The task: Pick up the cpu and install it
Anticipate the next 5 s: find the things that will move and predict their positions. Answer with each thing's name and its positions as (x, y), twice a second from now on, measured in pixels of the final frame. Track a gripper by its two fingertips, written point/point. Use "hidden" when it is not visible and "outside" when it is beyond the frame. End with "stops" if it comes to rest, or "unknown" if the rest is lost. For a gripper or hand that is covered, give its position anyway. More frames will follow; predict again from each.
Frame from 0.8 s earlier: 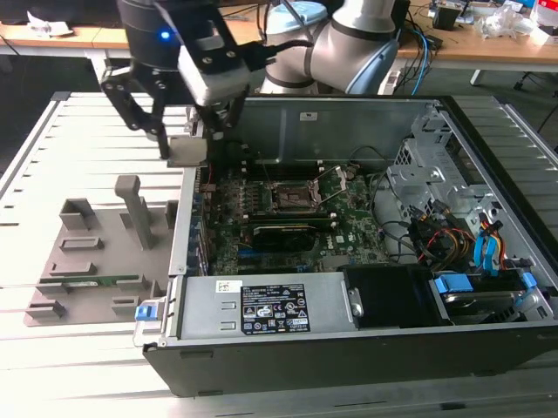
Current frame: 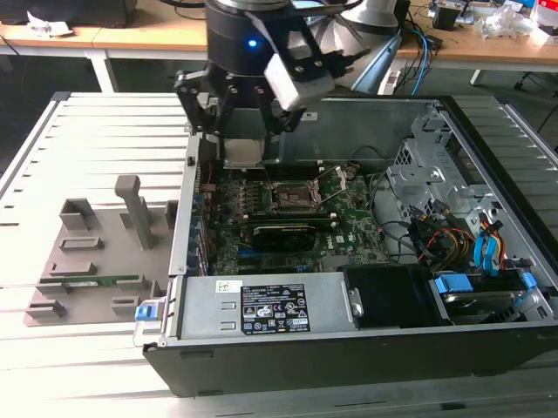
silver square CPU: (243, 153) (266, 155) (283, 155) (295, 154) (308, 155) (314, 155) (315, 156) (319, 156) (322, 157) (320, 156) (316, 155)
gripper: (260, 168)/(225, 169) (280, 170)/(246, 171) (298, 168)/(265, 168) (309, 166)/(278, 166) (319, 166)/(289, 166) (327, 167)/(297, 167) (327, 165)/(299, 166) (327, 165)/(298, 165) (335, 165)/(306, 167) (332, 165)/(303, 167) (327, 162)/(299, 164)

